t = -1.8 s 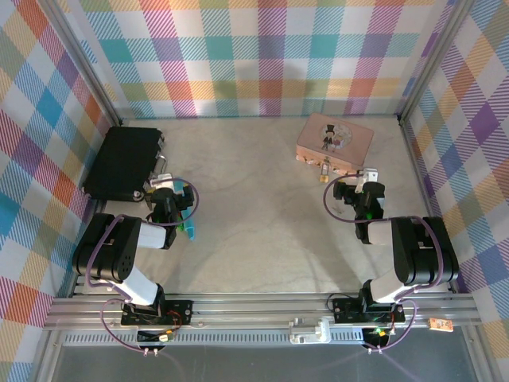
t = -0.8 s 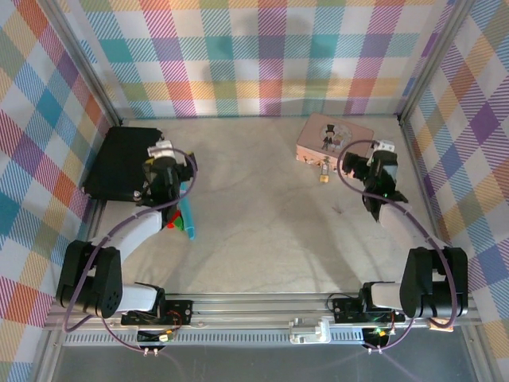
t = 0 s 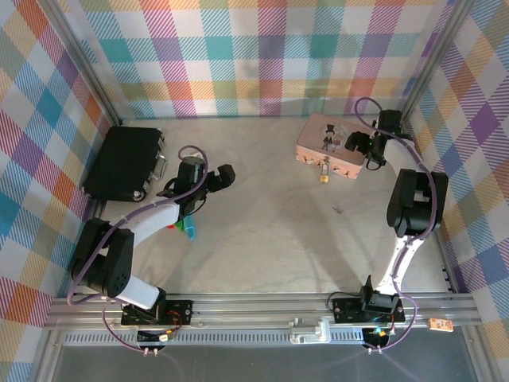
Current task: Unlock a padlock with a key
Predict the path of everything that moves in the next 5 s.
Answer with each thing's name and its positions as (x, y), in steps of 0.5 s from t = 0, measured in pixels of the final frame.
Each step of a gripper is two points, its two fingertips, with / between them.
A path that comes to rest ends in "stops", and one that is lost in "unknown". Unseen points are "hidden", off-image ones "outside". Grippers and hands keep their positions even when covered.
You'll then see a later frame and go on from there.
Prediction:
pink case with cartoon lid: (335, 146) (331, 146) (307, 150) (263, 163) (260, 164) (260, 163) stops
brass padlock: (324, 174) (323, 173) (307, 176) (273, 191) stops
robot's left gripper: (203, 175)/(227, 169) (207, 173)/(232, 167) (207, 172)/(231, 166) (204, 181)/(228, 173) (194, 183)/(218, 173) (188, 181)/(213, 170) (185, 182)/(210, 170) (195, 181)/(220, 172) (224, 175)/(249, 171) stops
robot's right gripper: (353, 145)/(374, 154) (351, 147)/(366, 154) (328, 150)/(341, 153) (284, 159)/(299, 158) (280, 177)/(303, 173) (258, 195)/(279, 187) (254, 193)/(274, 184) (269, 182)/(291, 176) (339, 196)/(354, 198) (338, 206)/(347, 208) (340, 211)/(347, 214)

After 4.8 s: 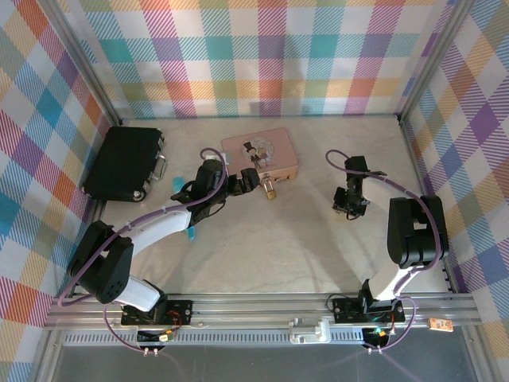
small metal key: (337, 210) hidden hidden hidden hidden (282, 185) (281, 185) (279, 183) (275, 178) stops
robot's left gripper: (229, 175)/(253, 171) (226, 175)/(251, 171) (224, 173)/(248, 169) (246, 173)/(263, 166) (265, 175)/(275, 174) (273, 176)/(279, 176) (277, 173)/(277, 173) (272, 171)/(272, 171) (272, 170)/(272, 170) (274, 165)/(274, 165) (274, 163)/(274, 163)
robot's right gripper: (341, 207)/(348, 209) (341, 213)/(347, 215) (343, 208)/(343, 208) (318, 187)/(318, 187) (288, 188)/(288, 188) (284, 185)/(284, 185) (282, 185)/(282, 185) (281, 181)/(291, 180) (279, 175)/(282, 174) (277, 174)/(279, 173) (276, 173)/(277, 172)

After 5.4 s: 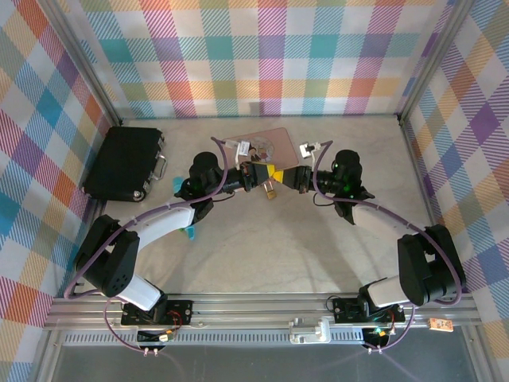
pink case with cartoon lid: (259, 159) (259, 159) (259, 159) (259, 159) (259, 159) (259, 160) (258, 159) (259, 149) (263, 146) stops
brass padlock: (270, 189) (270, 189) (270, 189) hidden hidden hidden hidden (273, 179) stops
small metal key: (273, 174) (279, 179) (291, 184) (311, 186) (310, 187) (309, 188) (305, 191) (293, 196) (285, 193) (281, 189) (281, 189)
robot's left gripper: (274, 163)/(274, 163) (246, 157)/(255, 156) (251, 187)/(267, 183) (259, 188)/(274, 185) (263, 188)/(276, 186) (271, 185)/(274, 185) (269, 185)/(272, 185) (274, 175)/(275, 174) stops
robot's right gripper: (275, 172)/(275, 172) (278, 179)/(278, 179) (298, 185)/(298, 185) (316, 188)/(317, 188) (315, 188)/(315, 188) (314, 190)/(314, 190) (311, 191)/(311, 191) (294, 199)/(295, 199) (286, 195)/(286, 195) (283, 189)/(284, 189) (284, 188)/(284, 188)

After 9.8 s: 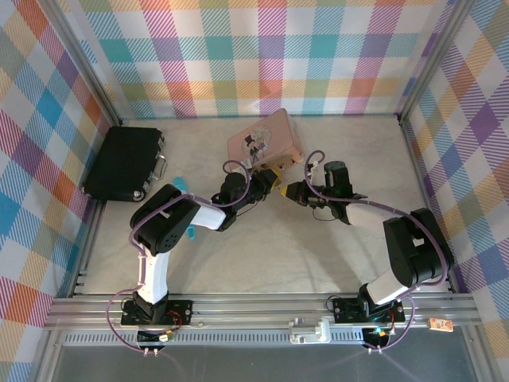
pink case with cartoon lid: (266, 144) (265, 143) (263, 142) (262, 142) (262, 151) (267, 154) stops
small metal key: (280, 189) (279, 187) (278, 186) (275, 183) (273, 180) (280, 182) (283, 184) stops
robot's right gripper: (284, 190)/(284, 190) (284, 188)/(284, 188) (281, 186)/(281, 186) (278, 183)/(278, 183) (276, 179)/(276, 179) (282, 176)/(284, 181) (292, 176)/(296, 182) (286, 185)/(289, 189) (283, 183)/(285, 187) stops

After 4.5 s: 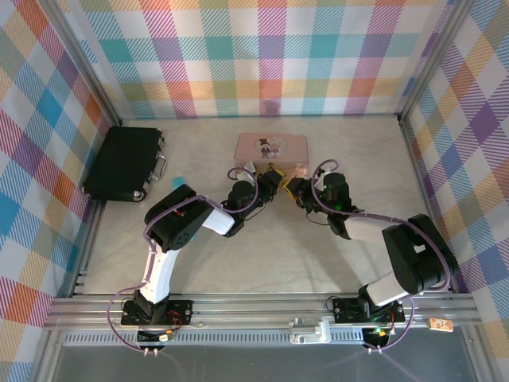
brass padlock: (277, 175) (276, 174) (276, 174) (273, 169) (274, 170) (277, 174) (275, 183) (273, 192) stops
small metal key: (283, 185) (283, 185) (282, 184) (281, 178) (281, 178) (283, 183) (281, 194) (279, 204) stops
robot's left gripper: (280, 172)/(281, 170) (280, 171)/(281, 170) (279, 170)/(280, 168) (277, 162)/(278, 161) (276, 162)/(277, 161) (280, 169)/(282, 168) (278, 184)/(280, 183) (275, 191)/(281, 186) (258, 193)/(268, 182) (261, 190)/(272, 185) (266, 193)/(276, 191)
robot's right gripper: (287, 182)/(289, 186) (286, 184)/(287, 184) (285, 182)/(285, 183) (283, 175)/(283, 176) (283, 175)/(283, 175) (291, 177)/(290, 184) (302, 181)/(308, 190) (307, 187)/(317, 193) (299, 192)/(311, 195) (292, 195)/(304, 196) (292, 195)/(304, 196)

